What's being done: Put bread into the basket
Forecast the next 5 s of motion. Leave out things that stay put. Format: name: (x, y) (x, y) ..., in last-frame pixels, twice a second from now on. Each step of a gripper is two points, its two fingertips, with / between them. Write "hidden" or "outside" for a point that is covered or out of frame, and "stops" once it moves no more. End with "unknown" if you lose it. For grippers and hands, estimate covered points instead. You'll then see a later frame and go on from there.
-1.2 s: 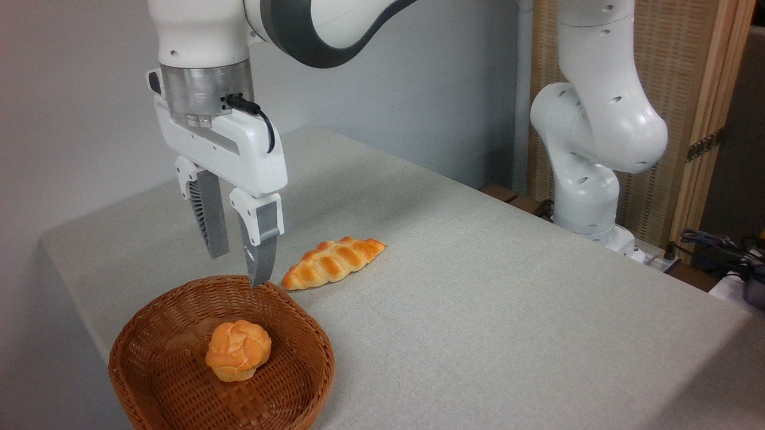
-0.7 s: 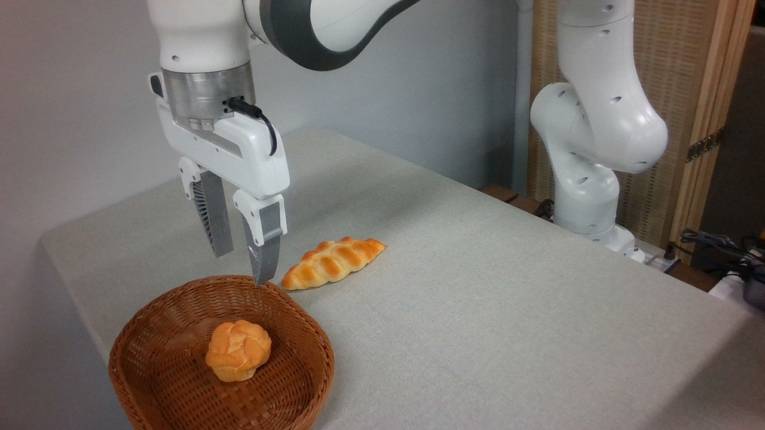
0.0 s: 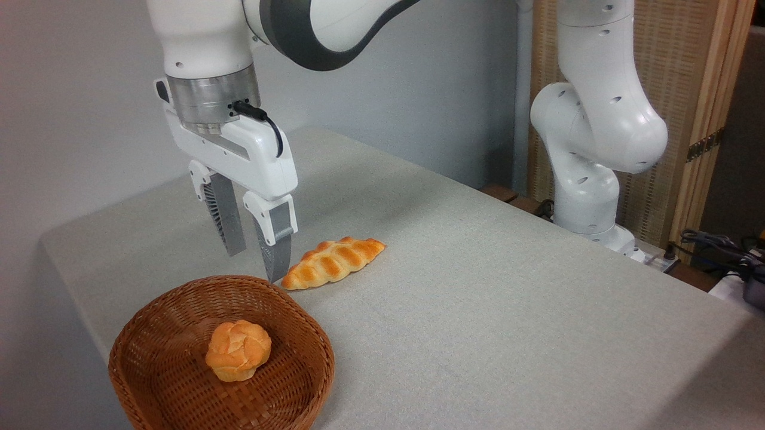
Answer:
long braided bread: (333, 263) (333, 263) (333, 263) (332, 259) (328, 252) (327, 250) (327, 252) (327, 252) (328, 249) (301, 241) (250, 272)
robot gripper: (237, 253)/(277, 281) (270, 248)/(305, 274) (302, 244)/(332, 268) (320, 245)/(345, 268) (316, 248)/(341, 272) (316, 249)/(339, 271) (320, 252)/(336, 268) (321, 251)/(333, 265) (320, 246)/(332, 259) (294, 238)/(306, 251) (244, 254)/(260, 270)

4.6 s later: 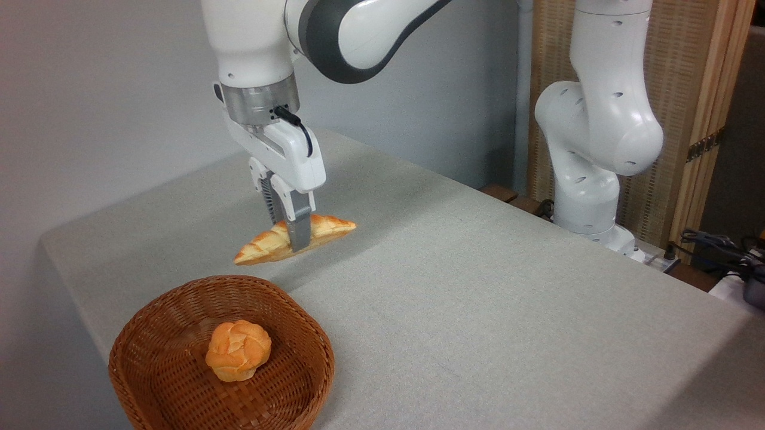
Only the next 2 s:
long braided bread: (294, 239) (240, 280) (196, 314) (194, 322) (192, 326)
robot gripper: (287, 237)/(300, 250) (234, 258)/(250, 276) (199, 271)/(219, 293) (237, 247)/(267, 275) (261, 233)/(295, 264)

